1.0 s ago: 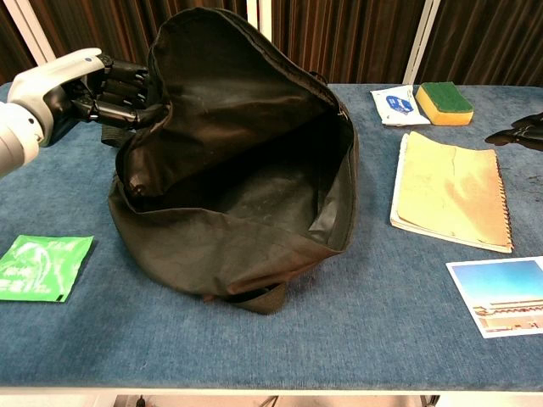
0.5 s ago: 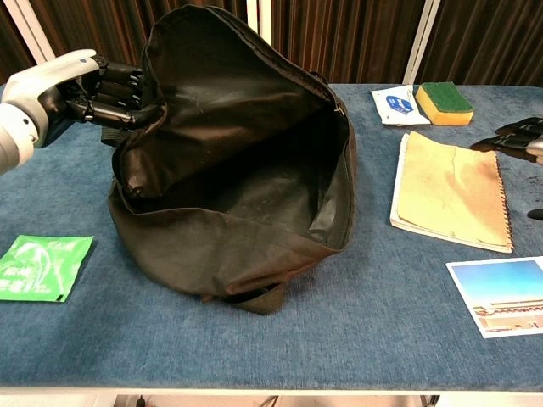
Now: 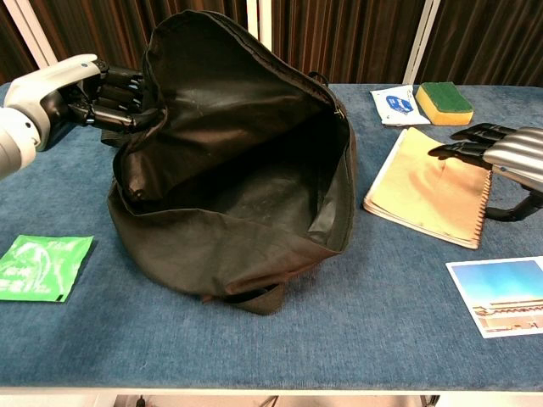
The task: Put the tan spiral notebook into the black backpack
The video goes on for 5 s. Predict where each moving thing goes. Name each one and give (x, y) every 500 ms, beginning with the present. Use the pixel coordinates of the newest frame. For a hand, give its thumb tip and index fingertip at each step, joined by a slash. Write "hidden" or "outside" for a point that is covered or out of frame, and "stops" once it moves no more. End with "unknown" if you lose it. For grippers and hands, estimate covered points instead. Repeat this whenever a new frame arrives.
tan spiral notebook: (433, 186) (395, 151) (367, 136) (370, 137) (395, 134) (439, 98) (359, 69) (244, 127) (226, 157) (241, 157) (243, 166)
black backpack: (233, 165) (232, 165) (229, 161) (226, 159) (225, 159) (225, 157) (225, 152) (224, 151) (221, 146) (216, 141) (216, 138)
white and blue tissue packet: (399, 105) (395, 100) (395, 95) (395, 95) (395, 95) (395, 95) (395, 95) hidden (395, 95) stops
left robot hand: (160, 114)/(155, 105) (158, 109)/(153, 102) (153, 105)/(147, 98) (149, 103)/(143, 97) (147, 102)/(143, 95) (155, 86)/(150, 78) (173, 51)/(166, 43) (172, 37)/(167, 28) (162, 18)/(158, 9) (146, 12)/(143, 3) (132, 6)/(129, 0)
right robot hand: (484, 212)/(428, 153) (426, 177)/(382, 136) (391, 153)/(355, 121) (383, 152)/(372, 139) (409, 142)/(405, 128) (472, 80)/(466, 59) (426, 37)/(415, 21) (279, 104)/(263, 81) (244, 140)/(227, 119) (261, 142)/(244, 125) (261, 156)/(244, 138)

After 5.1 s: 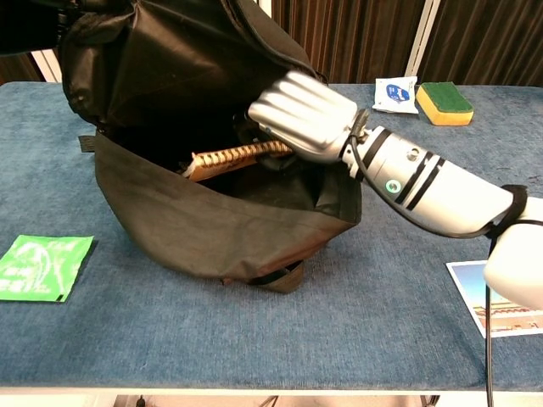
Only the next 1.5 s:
black backpack: (216, 137) (213, 141) (217, 156) (231, 176)
left robot hand: (129, 4)/(126, 0) (124, 12)/(121, 3) (119, 80)/(117, 68) (106, 153)/(109, 111)
right robot hand: (260, 159)/(243, 141) (284, 203)/(216, 109) (445, 166)/(397, 44) outside

